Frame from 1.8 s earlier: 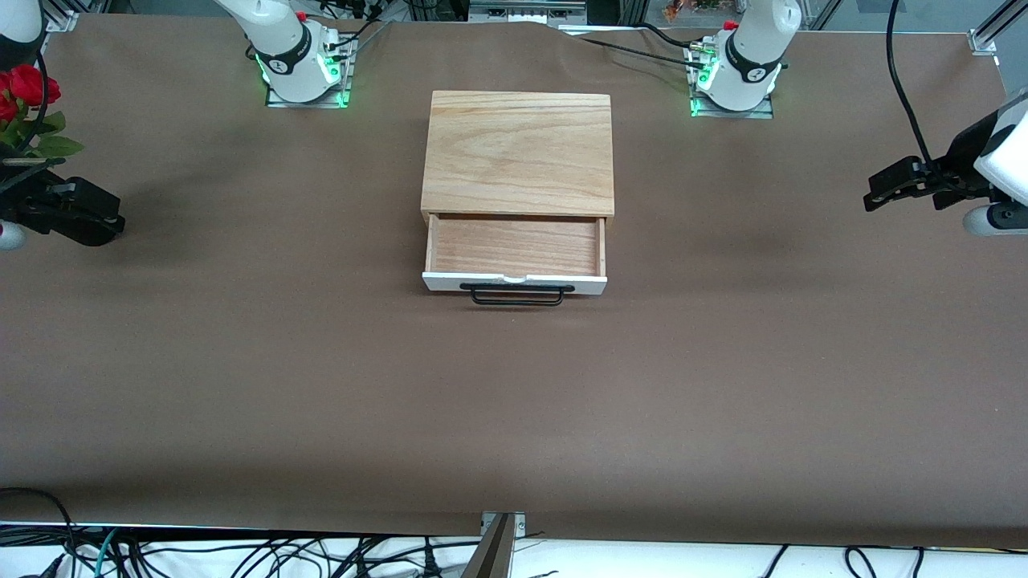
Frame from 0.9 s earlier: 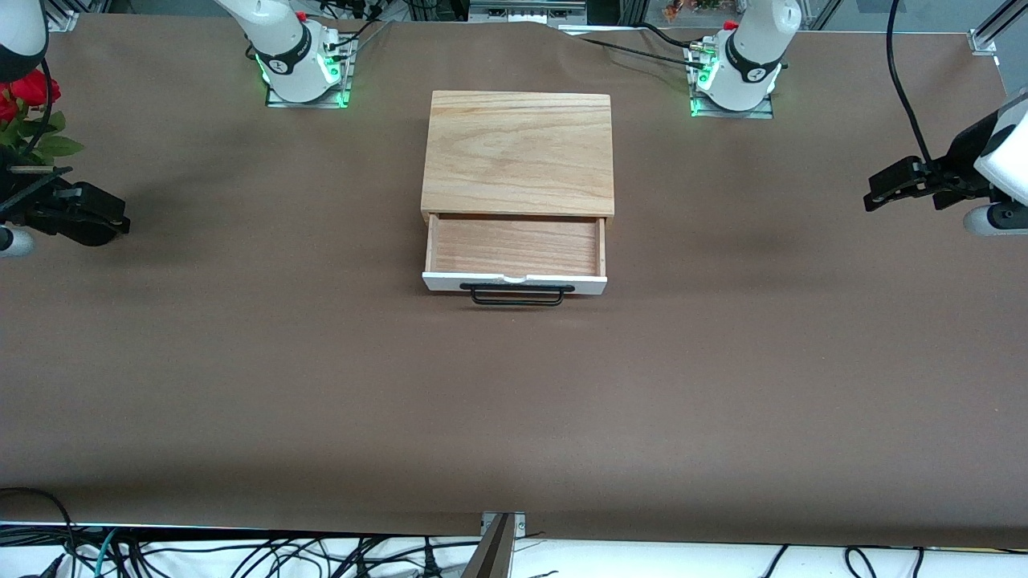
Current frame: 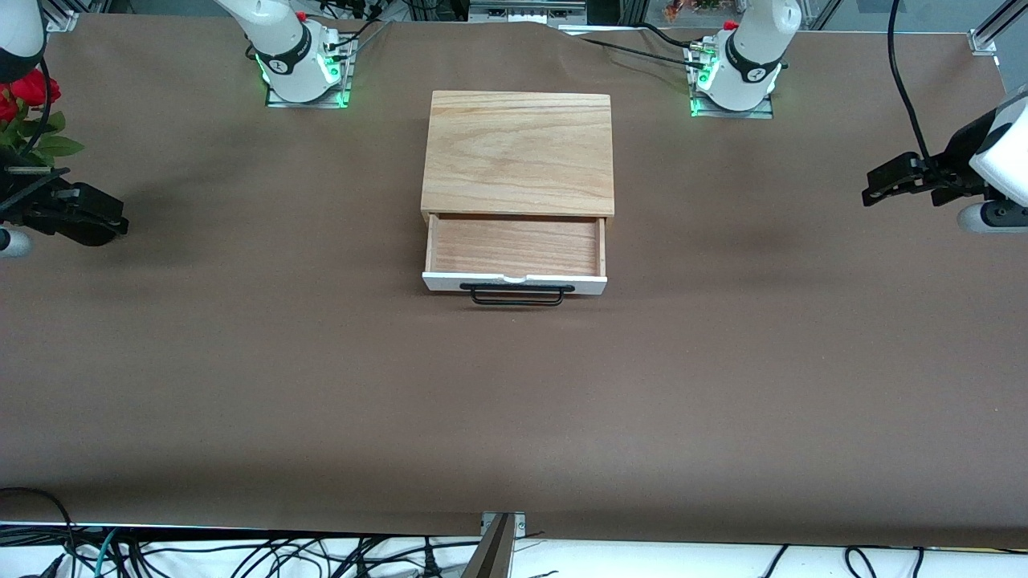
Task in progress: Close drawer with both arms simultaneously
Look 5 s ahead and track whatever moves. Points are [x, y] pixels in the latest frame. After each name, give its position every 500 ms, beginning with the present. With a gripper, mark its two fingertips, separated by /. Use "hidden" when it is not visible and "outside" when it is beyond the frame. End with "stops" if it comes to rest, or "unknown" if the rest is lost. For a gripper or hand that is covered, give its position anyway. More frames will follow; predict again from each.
robot's left gripper: [866, 198]/[930, 198] [866, 194]/[930, 194] [867, 194]/[931, 194] [867, 194]/[931, 194] [867, 195]/[931, 195] [844, 220]/[907, 222] [818, 234]/[878, 239] [732, 271]/[783, 280] [624, 303]/[669, 315] [577, 317]/[613, 321] [555, 317]/[590, 320]
robot's right gripper: [57, 229]/[123, 228] [57, 229]/[123, 228] [56, 229]/[122, 229] [56, 229]/[122, 229] [59, 231]/[124, 231] [129, 252]/[186, 248] [221, 288]/[270, 279] [299, 310]/[344, 299] [354, 319]/[398, 305] [390, 318]/[432, 302] [414, 308]/[455, 290]

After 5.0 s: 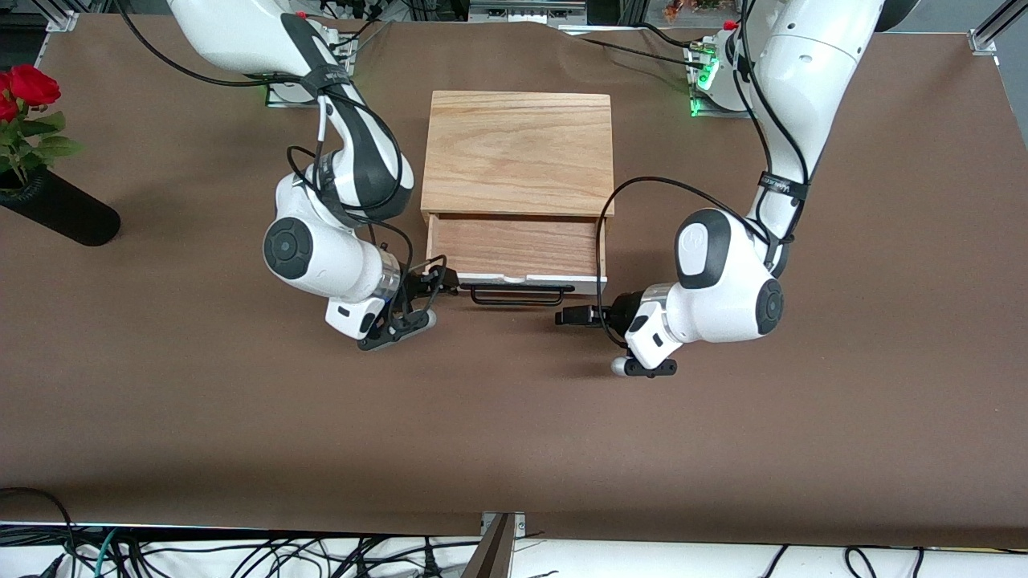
white-fronted wooden drawer: [516, 252] [516, 252] [516, 245] [516, 236] [517, 219] [517, 207] stops
robot's left gripper: [556, 318]/[591, 320] [540, 291]/[575, 296] [546, 277]/[580, 286] [548, 266]/[582, 276] [551, 246]/[584, 257] [552, 222]/[586, 234] [558, 220]/[592, 233] [596, 239]/[629, 250] [669, 256]/[701, 264] [769, 243]/[813, 256] [854, 238]/[912, 247]
robot's right gripper: [412, 308]/[454, 291] [425, 303]/[466, 285] [435, 298]/[476, 278] [439, 285]/[478, 266] [442, 269]/[481, 249] [437, 254]/[475, 234] [433, 248]/[471, 228] [427, 264]/[467, 244] [350, 318]/[397, 304] [253, 339]/[305, 333] [103, 326]/[168, 325]

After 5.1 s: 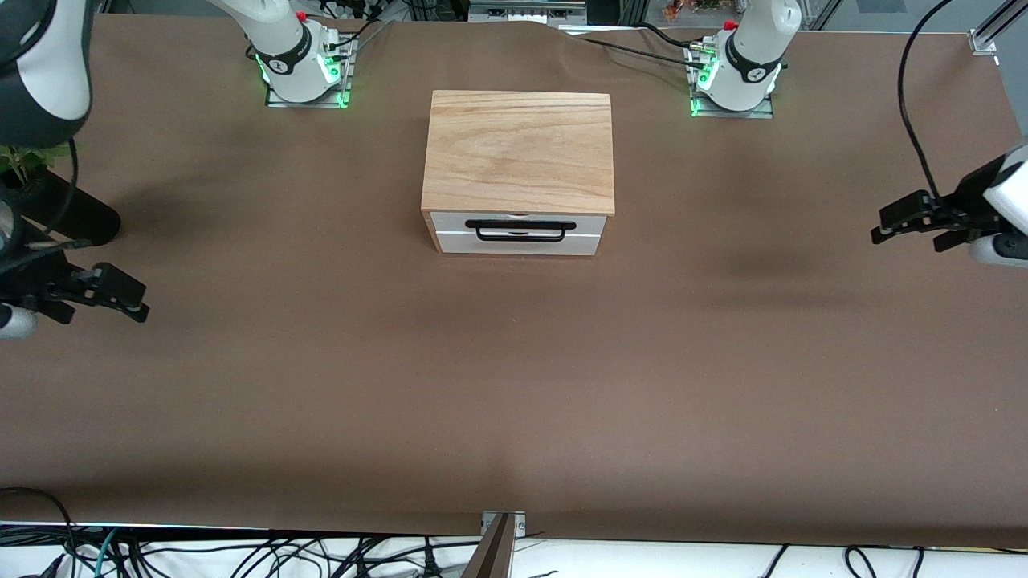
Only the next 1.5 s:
robot's left gripper: [874, 238]/[931, 245] [856, 227]/[918, 234] [847, 223]/[912, 224] [847, 223]/[912, 224]
robot's right gripper: [75, 318]/[143, 317] [72, 250]/[139, 249] [57, 220]/[119, 223] [81, 228]/[146, 226]

